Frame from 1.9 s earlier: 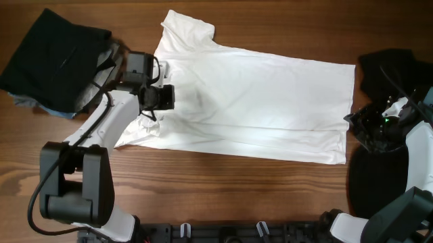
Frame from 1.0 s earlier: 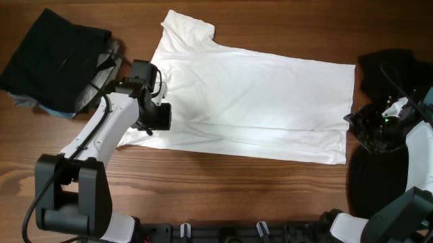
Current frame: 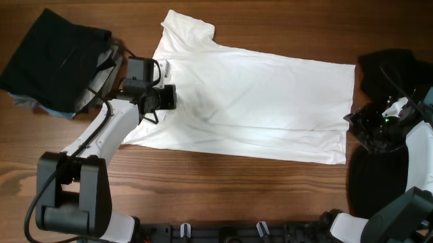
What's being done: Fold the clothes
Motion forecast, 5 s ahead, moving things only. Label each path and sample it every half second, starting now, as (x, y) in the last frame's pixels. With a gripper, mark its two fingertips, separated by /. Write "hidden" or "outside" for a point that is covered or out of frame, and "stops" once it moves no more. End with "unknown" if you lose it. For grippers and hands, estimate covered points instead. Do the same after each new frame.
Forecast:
robot's left gripper: (172, 93)/(172, 93) (175, 103)/(175, 103) (157, 123)/(158, 123) (157, 117)/(163, 116) (160, 118)/(160, 118) (157, 102)/(160, 101) (152, 109)/(164, 107) (158, 106)/(158, 106) (133, 117)/(145, 113) (142, 112)/(152, 109) (155, 94)/(155, 94)

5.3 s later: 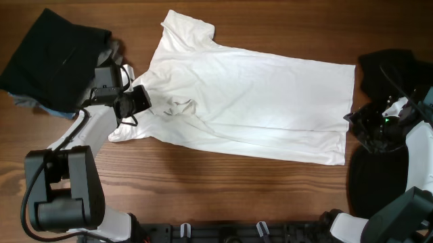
white T-shirt: (237, 101) (237, 101) (238, 101) (238, 101) (237, 101) (237, 101) (236, 102) (226, 104) (220, 105) stops
robot's left gripper: (144, 98)/(146, 97) (146, 104)/(157, 99) (161, 102)/(161, 102) (153, 85)/(153, 85) (140, 83)/(140, 83) (130, 99)/(148, 90) (129, 134)/(143, 126) (110, 134)/(110, 134) (105, 137)/(114, 129) (104, 117)/(117, 107) (124, 117)/(139, 109)
robot's right gripper: (345, 117)/(357, 136) (345, 117)/(357, 136) (345, 117)/(357, 136) (345, 116)/(358, 136) (345, 116)/(358, 136) (345, 116)/(358, 136) (345, 117)/(358, 136) (345, 120)/(359, 140) (307, 151)/(320, 162) (294, 154)/(303, 161) (292, 152)/(300, 160)

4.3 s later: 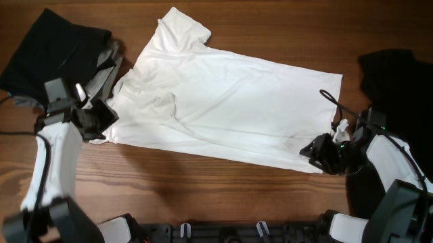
robot's left gripper: (103, 122)/(115, 113) (122, 116)/(137, 108) (124, 117)/(139, 109) (124, 116)/(139, 109) (123, 116)/(138, 108) (122, 116)/(139, 108) (122, 116)/(138, 108) (122, 116)/(138, 108) (122, 116)/(138, 108) (135, 104)/(149, 101) (164, 106)/(171, 107)
robot's right gripper: (300, 153)/(308, 161) (291, 152)/(300, 160) (295, 154)/(298, 157) (295, 150)/(295, 150) (304, 115)/(307, 119) (302, 132)/(313, 143) (307, 129)/(312, 133) (310, 126)/(310, 126) (330, 121)/(330, 122) (326, 120)/(333, 129) (315, 141)/(317, 143)

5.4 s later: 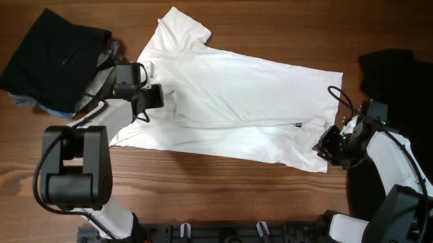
white T-shirt: (224, 105) (221, 104) (221, 104) (214, 112) (208, 119) stops
robot's left gripper: (158, 93)/(158, 93) (128, 98)/(145, 93) (112, 141)/(129, 130) (115, 157)/(115, 157) (110, 164)/(117, 158) (144, 48)/(163, 48) (161, 47)/(182, 48) (170, 49)/(170, 49) (145, 44)/(164, 44) (143, 44)/(162, 44) (160, 50)/(160, 50)
robot's right gripper: (314, 148)/(318, 153) (309, 149)/(320, 161) (318, 160)/(318, 160) (329, 174)/(329, 174) (345, 139)/(356, 153) (348, 96)/(360, 110) (345, 99)/(358, 113) (346, 97)/(360, 111) (343, 99)/(356, 114) (342, 101)/(355, 116) (342, 99)/(357, 112)

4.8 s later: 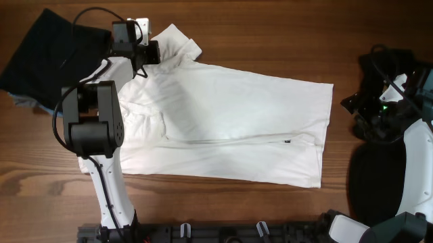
white T-shirt: (206, 122) (206, 124) (207, 126) (207, 126) (208, 126) (208, 126) (208, 127) (205, 134) (201, 141) (199, 145) (200, 145)
robot's left gripper: (157, 48)/(157, 48) (148, 46)/(148, 46) (144, 77)/(145, 77) (138, 80)/(151, 78) (133, 52)/(154, 50) (155, 63)/(156, 63) (151, 43)/(151, 43) (146, 63)/(146, 63) (127, 108)/(127, 108) (110, 120)/(114, 119) (117, 117)/(130, 113)
robot's right gripper: (342, 102)/(355, 116) (328, 84)/(343, 91) (324, 83)/(339, 90) (325, 88)/(329, 90) (332, 85)/(332, 86) (333, 85)/(334, 85) (335, 83)/(335, 83) (335, 99)/(335, 99) (338, 122)/(338, 122) (340, 139)/(343, 141) (333, 128)/(348, 138)

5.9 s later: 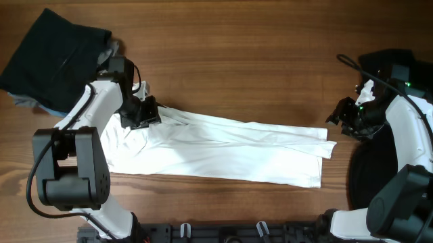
robot's left gripper: (151, 124)/(160, 121) (143, 116)/(143, 116) (139, 121)/(139, 121) (139, 120)/(139, 120) (137, 122)/(137, 122) (128, 129)/(141, 125) (127, 126)/(141, 121) (123, 129)/(132, 126) (110, 124)/(110, 124) (134, 116)/(140, 115) (131, 116)/(137, 116)
robot's right gripper: (327, 121)/(342, 131) (327, 121)/(342, 131) (314, 135)/(327, 145) (308, 140)/(314, 144) (313, 156)/(313, 156) (314, 140)/(333, 157) (312, 147)/(331, 165) stops

